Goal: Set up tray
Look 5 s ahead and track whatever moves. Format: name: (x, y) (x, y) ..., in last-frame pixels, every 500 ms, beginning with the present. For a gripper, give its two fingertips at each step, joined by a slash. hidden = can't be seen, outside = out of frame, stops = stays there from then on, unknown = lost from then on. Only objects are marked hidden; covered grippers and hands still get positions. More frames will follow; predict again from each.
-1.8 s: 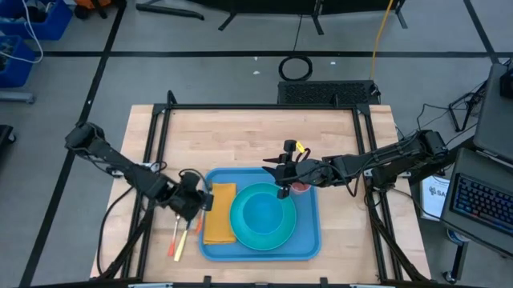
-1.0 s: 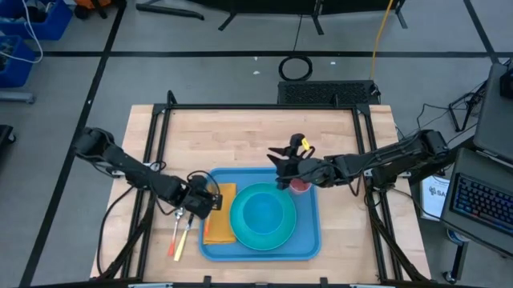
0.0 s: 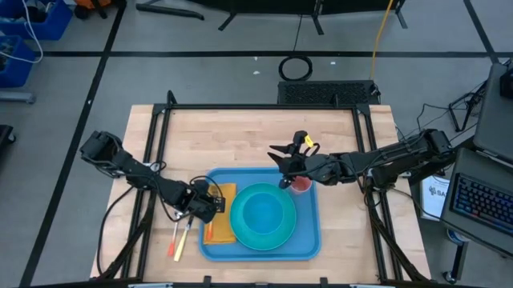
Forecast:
robot's left gripper: (213, 205)/(213, 205) (211, 203)/(213, 203) (212, 203)/(216, 204) (214, 200)/(218, 202) (214, 201)/(217, 203) (214, 207)/(216, 210) (212, 220)/(214, 223) (210, 224)/(213, 226) (191, 222)/(195, 223) (173, 223)/(177, 223) (173, 221)/(177, 222)
robot's right gripper: (268, 152)/(270, 146) (268, 152)/(270, 147) (268, 152)/(270, 147) (268, 154)/(269, 148) (265, 159)/(266, 153) (258, 175)/(258, 169) (250, 181)/(249, 176) (251, 168)/(251, 162) (249, 146)/(250, 140) (249, 144)/(250, 138) (250, 141)/(250, 135)

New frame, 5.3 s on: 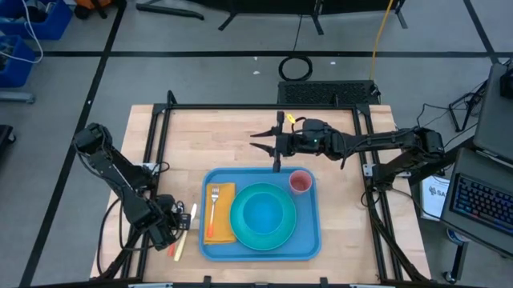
spoon with orange handle: (175, 230) (175, 230) (175, 230) (175, 230) (175, 230) (177, 227) (185, 218) (202, 209) (212, 205) (219, 205) (222, 208)
robot's left gripper: (172, 222)/(176, 222) (172, 222)/(177, 222) (172, 223)/(176, 223) (173, 224)/(177, 225) (176, 225)/(177, 225) (177, 219)/(177, 219) (184, 214)/(184, 214) (206, 205)/(206, 205) (216, 197)/(216, 197) (223, 201)/(224, 201) (223, 206)/(223, 206)

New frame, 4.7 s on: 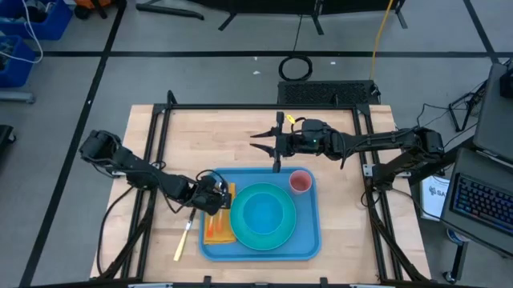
robot's left gripper: (223, 202)/(223, 202) (223, 206)/(223, 206) (222, 206)/(224, 206) (224, 205)/(227, 205) (223, 196)/(226, 197) (226, 193)/(229, 194) (229, 194)/(232, 195) (225, 193)/(229, 194) stops

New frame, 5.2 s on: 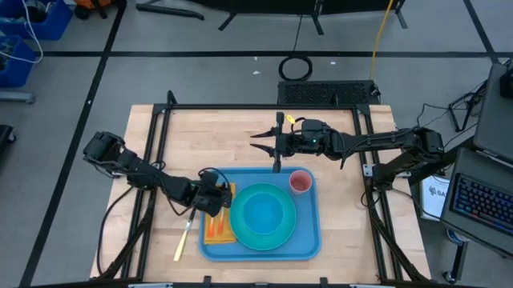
robot's left gripper: (223, 189)/(227, 191) (223, 183)/(226, 185) (220, 188)/(223, 190) (220, 190)/(222, 193) (220, 179)/(223, 182) (221, 173)/(224, 176) stops
robot's right gripper: (250, 143)/(251, 137) (254, 145)/(255, 139) (273, 160)/(274, 155) (289, 177)/(290, 173) (297, 197)/(298, 193) (299, 215)/(301, 212) (300, 217)/(304, 214) (298, 224)/(304, 222) (294, 222)/(300, 219) stops

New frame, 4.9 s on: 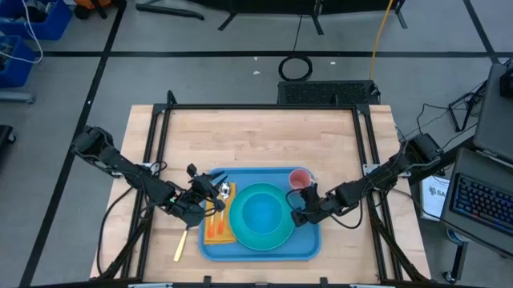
robot's left gripper: (225, 172)/(228, 175) (225, 172)/(228, 176) (225, 172)/(228, 176) (225, 172)/(228, 176) (225, 173)/(228, 177) (225, 173)/(228, 177) (226, 174)/(229, 178) (231, 176)/(233, 180) (226, 193)/(229, 196) (211, 210)/(213, 213) (195, 227)/(198, 229)
robot's right gripper: (293, 219)/(299, 216) (294, 218)/(298, 216) (295, 218)/(297, 217) (297, 222)/(299, 221) (297, 224)/(300, 222) (296, 224)/(301, 221) (304, 218)/(309, 215) (294, 196)/(297, 190) (282, 182)/(284, 173) (278, 163)/(281, 154) (278, 155)/(281, 147)

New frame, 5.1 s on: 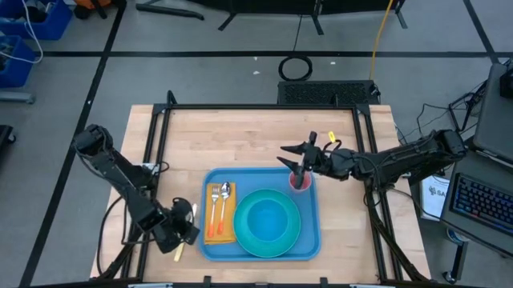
robot's left gripper: (192, 229)/(195, 231) (181, 235)/(185, 237) (179, 238)/(183, 240) (179, 239)/(186, 243) (177, 239)/(185, 243) (179, 235)/(184, 238) (182, 235)/(184, 236) (182, 232)/(184, 233) (180, 229)/(181, 230) (181, 232)/(182, 233) (177, 233)/(184, 239)

